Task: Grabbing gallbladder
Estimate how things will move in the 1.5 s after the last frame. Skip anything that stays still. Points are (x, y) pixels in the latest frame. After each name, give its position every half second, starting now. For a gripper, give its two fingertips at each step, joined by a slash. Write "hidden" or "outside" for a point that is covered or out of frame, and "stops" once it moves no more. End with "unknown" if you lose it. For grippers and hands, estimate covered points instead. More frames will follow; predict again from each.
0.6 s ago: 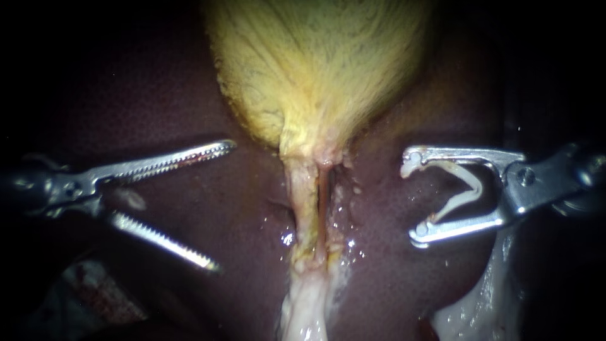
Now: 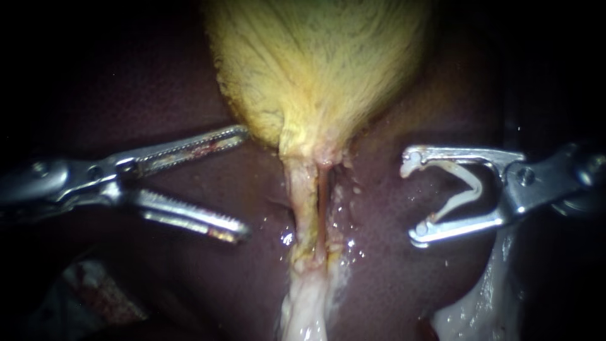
left gripper: (246, 132)/(246, 233) (295, 123)/(299, 178) (315, 141)/(316, 150) (313, 142)/(314, 151)

